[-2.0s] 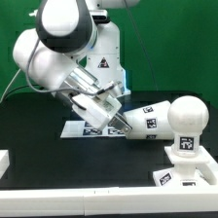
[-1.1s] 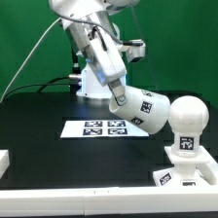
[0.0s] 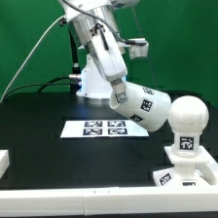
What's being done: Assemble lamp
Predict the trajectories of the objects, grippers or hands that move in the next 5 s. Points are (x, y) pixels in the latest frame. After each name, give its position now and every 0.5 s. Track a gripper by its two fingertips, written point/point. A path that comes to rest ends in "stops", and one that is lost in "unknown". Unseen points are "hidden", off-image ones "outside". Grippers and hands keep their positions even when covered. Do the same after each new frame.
white lamp shade: (142, 106) (135, 97) (137, 94) (135, 83) (133, 69) (150, 69) (196, 73) (215, 84) (206, 91) (154, 112) (144, 116)
white lamp base with bulb: (187, 147) (187, 147) (187, 147) (187, 147) (187, 147) (190, 148) (205, 154) (209, 159) (202, 160) (163, 161) (152, 161)
gripper: (122, 103)/(123, 103) (122, 94)/(122, 94) (120, 70)/(121, 69) (132, 73)/(134, 73) (134, 39)/(136, 38) (158, 41)/(161, 41) (216, 41)/outside outside outside (170, 81)/(172, 81) (149, 96)/(151, 96)

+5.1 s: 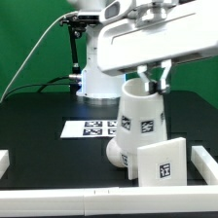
white lamp shade: (142, 117) (174, 117) (205, 117) (187, 106) (157, 109) (127, 122) (97, 135) (52, 146) (43, 155) (44, 157) (44, 157)
white lamp base with bulb: (149, 161) (156, 161) (163, 161) stops
gripper: (155, 93)/(158, 93) outside outside (205, 60)/(208, 60) (171, 69)/(173, 68) (129, 86)/(132, 86) (104, 103)/(107, 103) (70, 116)/(73, 116) (48, 121)/(59, 123) (51, 114)/(88, 117) (117, 103)/(158, 100)

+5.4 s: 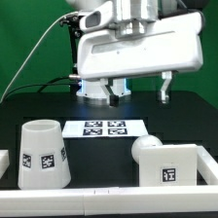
gripper: (117, 105)/(159, 103) (141, 121)/(184, 121) (125, 122)/(167, 122) (123, 122)/(166, 122) (117, 126)/(158, 128) (120, 128)/(161, 131) (121, 130)/(161, 132) (130, 134)/(169, 137) (125, 150)/(161, 153) (127, 151)/(163, 154) (127, 152)/(165, 154)

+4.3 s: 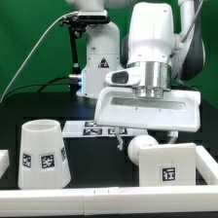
white lamp base with bulb: (162, 161) (162, 161) (162, 161) (162, 161) (165, 157) (162, 136) (159, 136) (158, 143) (161, 143) stops
gripper: (127, 151)/(164, 154) (127, 152)/(164, 154) (126, 154)/(163, 157) (129, 155)/(160, 157) (130, 153)/(161, 155) (140, 112)/(170, 111) (121, 95)/(153, 95) (136, 112)/(172, 114) (145, 114)/(181, 119) (140, 91)/(186, 96) (86, 73)/(131, 73)

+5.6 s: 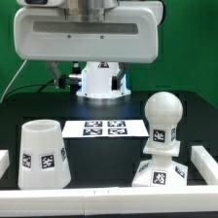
white lamp shade: (44, 157) (44, 157) (43, 157) (43, 157) (42, 157) (52, 125) (63, 90) (99, 63) (147, 46) (152, 77) (162, 101)
white lamp base with bulb: (161, 142) (161, 142) (161, 142) (161, 142) (161, 142) (161, 142) (161, 142) (161, 142) (161, 142) (157, 142) (157, 142)
gripper: (66, 87)/(111, 88) (38, 100)/(84, 101) (38, 126)/(83, 129) (44, 135)/(87, 138) (60, 136)/(71, 137) (72, 100)/(74, 100) (84, 62)/(87, 61) (118, 35)/(120, 35) (165, 21)/(168, 20) (171, 50)/(174, 49) (183, 77)/(186, 77)

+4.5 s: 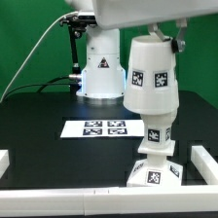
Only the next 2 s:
white lamp shade: (152, 77) (162, 101) (162, 116) (161, 126) (161, 126)
gripper: (171, 50)/(174, 49) (183, 77)/(186, 77) (180, 86)/(188, 86) (155, 60)/(200, 58) (151, 46)/(198, 41)

